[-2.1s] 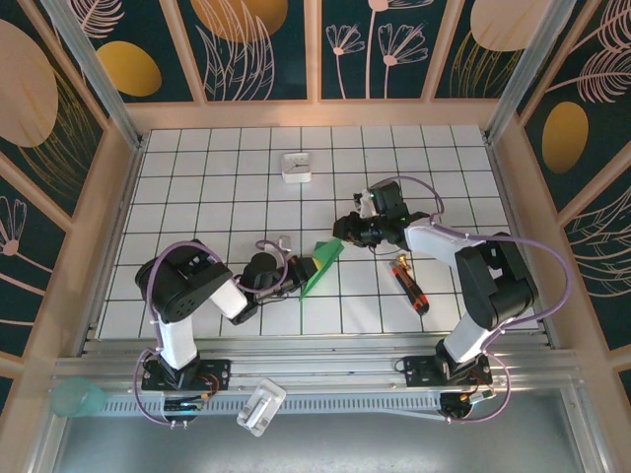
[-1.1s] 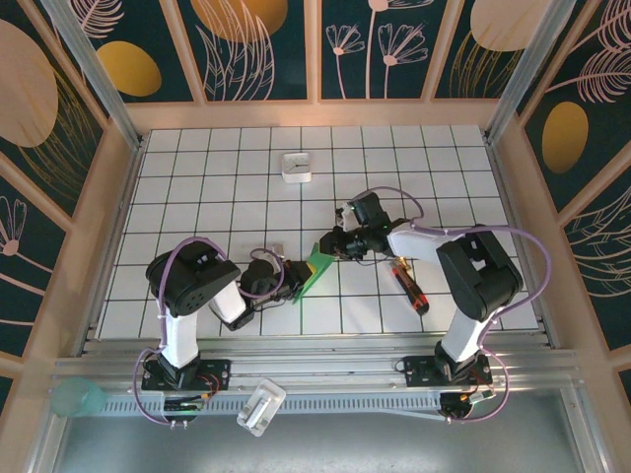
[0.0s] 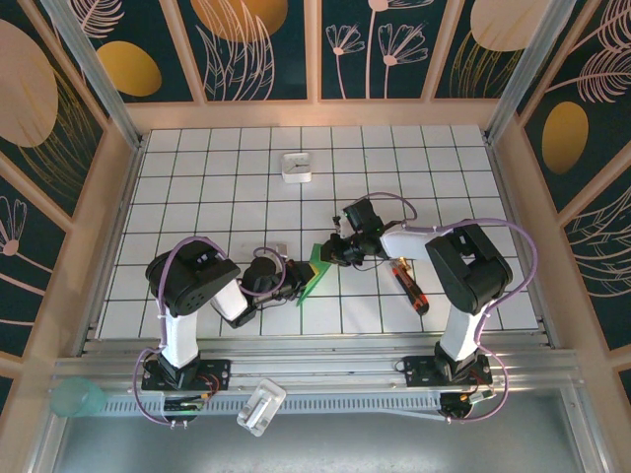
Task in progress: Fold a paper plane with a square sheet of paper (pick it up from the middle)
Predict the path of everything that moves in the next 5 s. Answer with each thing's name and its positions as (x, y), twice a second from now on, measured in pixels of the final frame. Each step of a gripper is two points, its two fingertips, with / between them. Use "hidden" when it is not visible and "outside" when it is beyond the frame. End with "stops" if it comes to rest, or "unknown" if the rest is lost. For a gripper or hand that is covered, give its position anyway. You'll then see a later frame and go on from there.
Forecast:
robot's left gripper: (317, 272)/(317, 271) (316, 273)/(318, 270) (311, 273)/(317, 267) (300, 268)/(314, 264) (302, 277)/(311, 276) (303, 282)/(307, 281) (304, 282)/(306, 282) (304, 282)/(306, 282) (304, 282)/(306, 282) (302, 282)/(307, 281) (309, 277)/(314, 276)

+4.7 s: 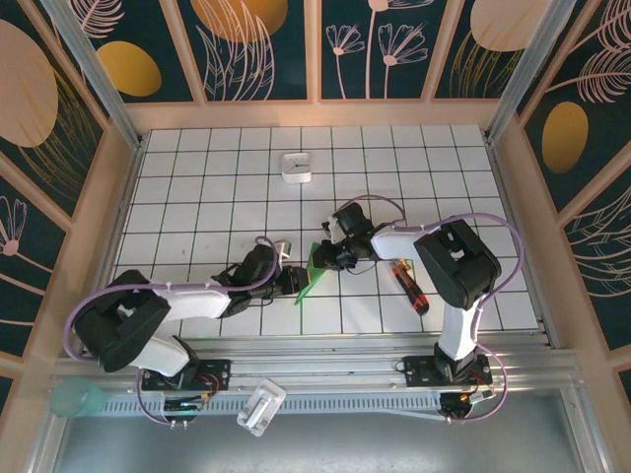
robot's left gripper: (301, 278)/(308, 277) (317, 283)/(321, 283) (315, 288)/(318, 288) (310, 285)/(313, 284) (310, 287)/(312, 287) (309, 292)/(311, 292) (308, 295)/(309, 295) (307, 298)/(308, 298) (302, 305)/(302, 305) (298, 306)/(299, 306) (312, 290)/(312, 290)

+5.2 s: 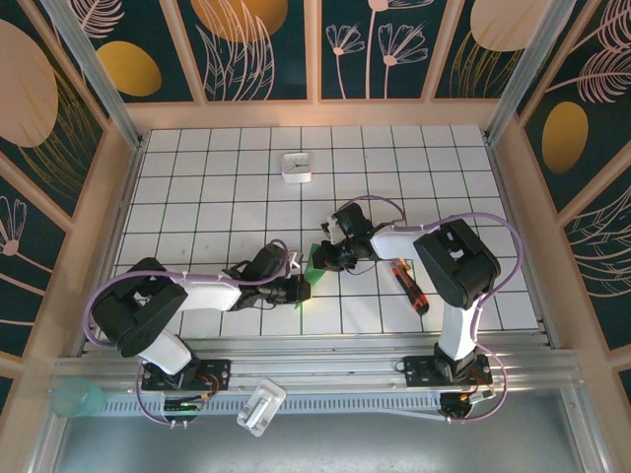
robot's left gripper: (310, 293)/(311, 293) (308, 295)/(308, 295) (308, 296)/(308, 296) (307, 296)/(308, 296) (307, 296)/(308, 296) (308, 297)/(308, 297) (307, 298)/(308, 298) (308, 297)/(308, 297) (308, 297)/(309, 297) (308, 292)/(313, 291) (320, 277)/(321, 277)
robot's right gripper: (314, 266)/(317, 267) (314, 266)/(317, 267) (310, 263)/(314, 264) (308, 278)/(311, 279) (305, 284)/(307, 285) (308, 277)/(310, 278) (319, 260)/(321, 261) (333, 241)/(334, 242) (318, 253)/(320, 253) (315, 265)/(317, 266) (315, 265)/(317, 266)

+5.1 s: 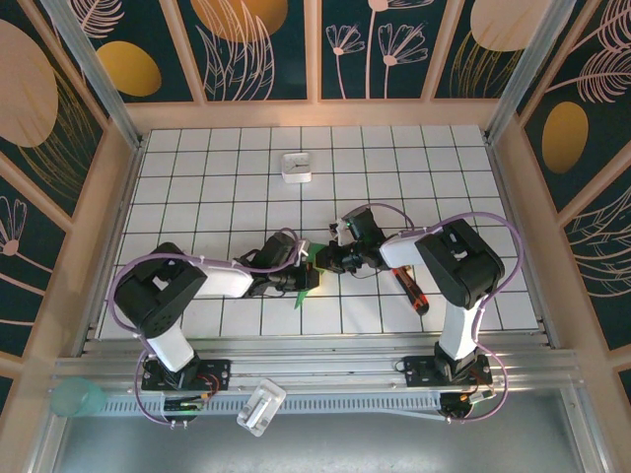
green paper plane: (313, 269) (309, 273) (304, 282) (305, 282) (307, 278) (309, 275) (311, 271) (305, 269) (299, 266) (303, 267) (314, 269)
robot's left gripper: (319, 280)/(319, 280) (312, 288)/(313, 288) (307, 299)/(307, 299) (295, 285)/(304, 284) (287, 285)/(296, 282) (302, 277)/(305, 275) (305, 267)/(306, 267) (295, 262)/(296, 262) (292, 262)/(293, 262) (291, 260)/(293, 260) (287, 255)/(298, 251)
robot's right gripper: (315, 265)/(317, 266) (316, 265)/(318, 266) (316, 266)/(318, 266) (316, 263)/(319, 264) (312, 264)/(326, 265) (310, 275)/(325, 279) (315, 267)/(330, 272) (303, 255)/(318, 260) (302, 258)/(317, 262) (313, 262)/(314, 263) (324, 264)/(324, 264)

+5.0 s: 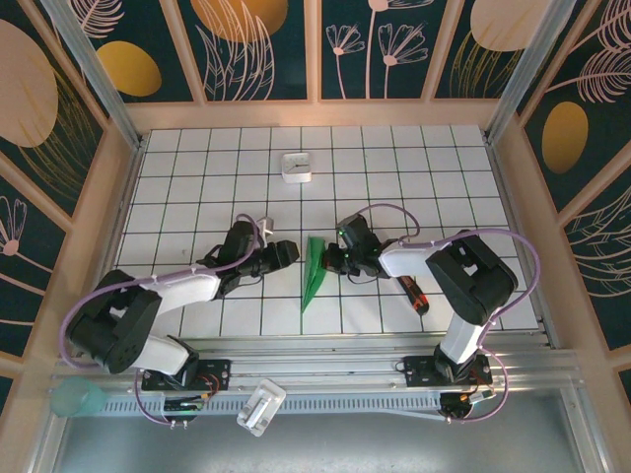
green paper plane: (314, 269) (314, 269) (314, 269) (314, 268) (314, 267) (315, 260) (317, 253) stops
robot's left gripper: (287, 255)/(298, 251) (297, 262)/(310, 257) (300, 263)/(310, 260) (298, 262)/(311, 258) (299, 264)/(306, 262) (299, 253)/(299, 253) (295, 254)/(298, 252) (274, 237)/(289, 229) (172, 208)/(206, 195) (162, 221)/(196, 211) (164, 220)/(199, 212)
robot's right gripper: (323, 264)/(323, 264) (323, 264)/(323, 264) (322, 263)/(322, 263) (323, 262)/(323, 262) (323, 262)/(323, 262) (332, 255)/(332, 255) (333, 247)/(333, 247) (345, 223)/(359, 228) (423, 195)/(454, 206) (435, 217)/(466, 226) (434, 210)/(467, 219)

